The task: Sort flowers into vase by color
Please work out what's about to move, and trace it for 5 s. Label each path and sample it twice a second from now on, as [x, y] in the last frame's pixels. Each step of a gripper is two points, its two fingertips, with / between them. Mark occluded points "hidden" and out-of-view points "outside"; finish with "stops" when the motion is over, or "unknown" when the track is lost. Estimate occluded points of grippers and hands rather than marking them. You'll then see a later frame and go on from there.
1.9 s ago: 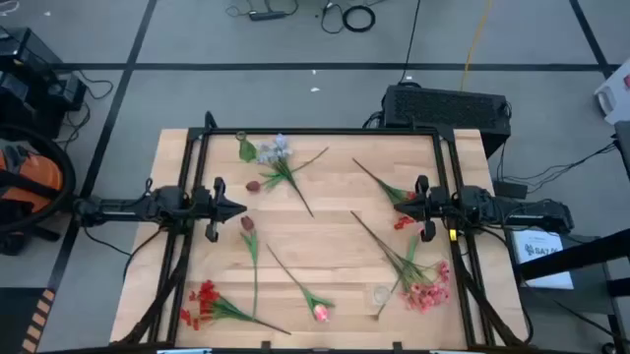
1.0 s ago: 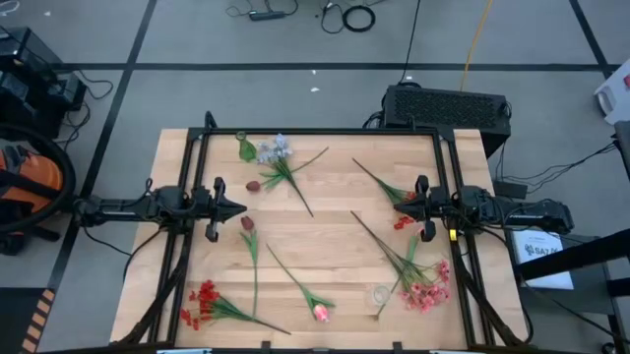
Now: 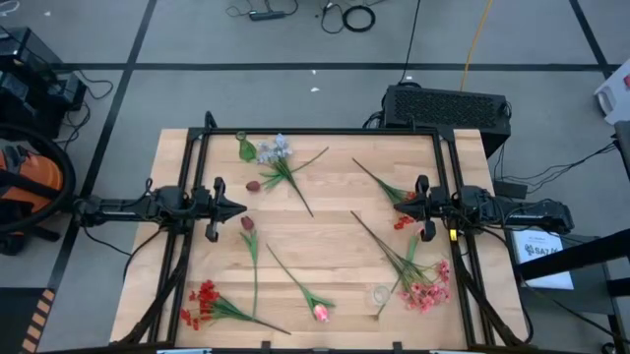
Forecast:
robot's right gripper: [394, 207]/[394, 207] [394, 203]/[394, 203] [394, 200]/[394, 200] [389, 178]/[389, 178] [386, 189]/[386, 189] [390, 186]/[390, 186] [385, 185]/[389, 180] [382, 191]/[389, 180] [388, 198]/[393, 189] [393, 199]/[393, 198] [396, 202]/[396, 202]

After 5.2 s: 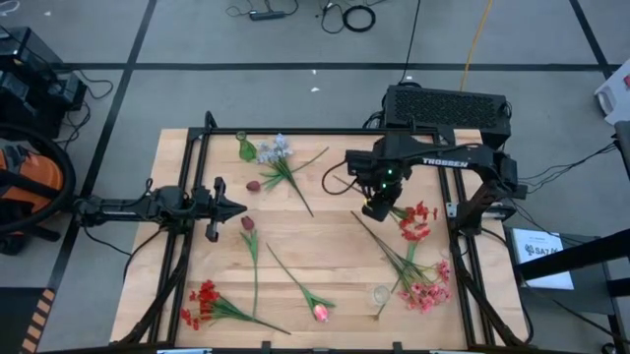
red flower bunch: [396, 212] [409, 246] [405, 239] [397, 222] [360, 223] [335, 235] [340, 252] [337, 254] stops
robot's right gripper: [387, 209]/[387, 209] [399, 245]/[399, 245] [414, 255]/[414, 255] [390, 225]/[390, 225] [351, 218]/[351, 218] [333, 238]/[333, 238] [341, 256]/[338, 255] [338, 249]/[332, 245] [328, 248]/[334, 244] [336, 254]/[343, 252] [331, 259]/[347, 256]

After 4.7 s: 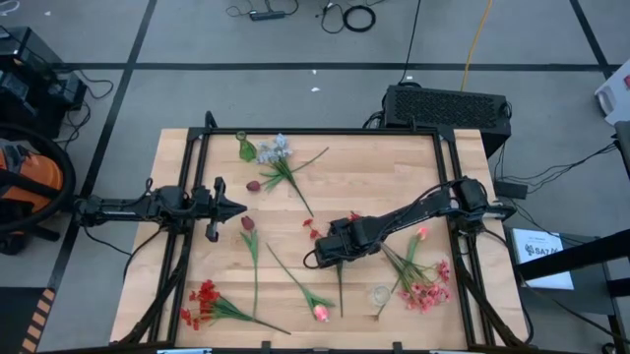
red flower bunch: [336, 255] [336, 255] [335, 248] [342, 230] [374, 225] [396, 245] [390, 258] [384, 272] [380, 280] stops
robot's right gripper: [336, 257]/[346, 254] [334, 259]/[350, 256] [339, 260]/[348, 258] [332, 229]/[332, 229] [372, 237]/[372, 237] [392, 254]/[392, 254] [385, 267]/[385, 267] [378, 282]/[380, 280] [386, 293]/[391, 282] [413, 294]/[418, 284] [431, 297]/[434, 295]

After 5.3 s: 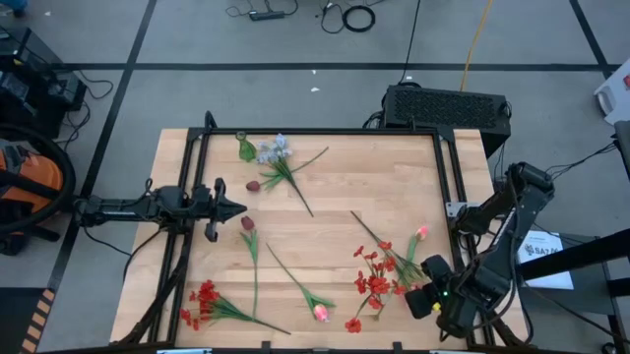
robot's left gripper: [246, 208]/[246, 209] [245, 203]/[245, 204] [244, 192]/[244, 192] [258, 187]/[258, 187] [276, 180]/[276, 180] [292, 178]/[293, 178] [292, 175]/[301, 175] [288, 178]/[297, 175] [289, 180]/[298, 177] [290, 183]/[298, 180] [293, 180]/[293, 180]
robot's right gripper: [423, 297]/[423, 297] [418, 291]/[418, 291] [417, 293]/[417, 293] [411, 240]/[411, 240] [400, 186]/[400, 186] [391, 188]/[391, 188] [397, 189]/[397, 189] stops

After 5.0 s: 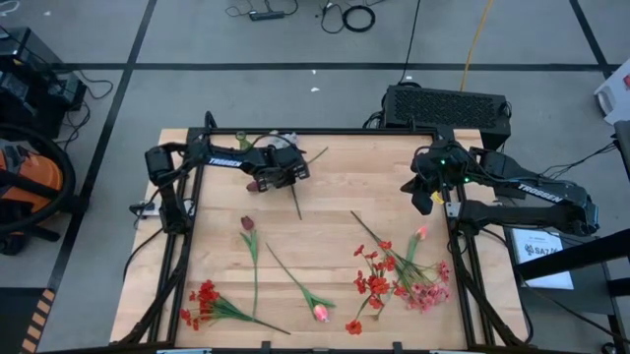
pale blue flower bunch: [285, 165] [291, 131] [285, 108] [239, 96] [221, 84] [221, 83] [227, 95] [232, 100] [234, 106] [230, 106] [225, 106]
robot's left gripper: [293, 180]/[293, 180] [291, 156]/[292, 156] [272, 136]/[272, 136] [246, 119]/[247, 119] [228, 105]/[229, 105] [235, 105]/[235, 105] [237, 118]/[237, 118] [239, 123]/[240, 124] [238, 126]/[243, 130] [236, 126]/[240, 130] [226, 130]/[231, 135]
robot's right gripper: [400, 189]/[400, 189] [402, 180]/[402, 180] [405, 174]/[405, 174] [407, 169]/[407, 169] [409, 165]/[409, 165] stops

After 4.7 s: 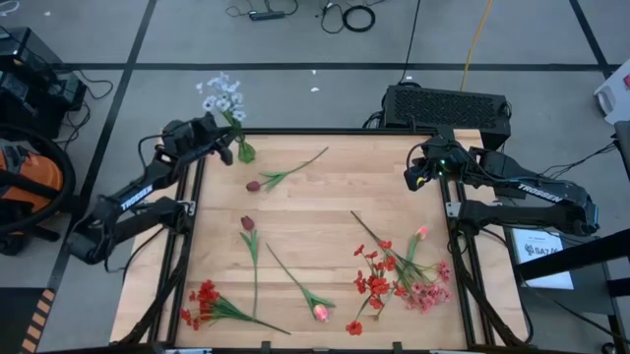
robot's left gripper: [233, 127]/[237, 132] [220, 137]/[225, 141] [227, 150]/[231, 153] [235, 166]/[239, 169] [238, 176]/[243, 179] [241, 187]/[246, 190] [250, 183]/[256, 186] [250, 186]/[255, 189] stops
robot's right gripper: [412, 161]/[412, 161] [412, 161]/[412, 161] [406, 156]/[406, 156] [353, 166]/[353, 166] [319, 169]/[319, 169] [312, 180]/[312, 180] [304, 176]/[304, 176] [284, 176]/[286, 170] [286, 170]/[288, 164] [289, 162]/[292, 159] [307, 158]/[307, 157]

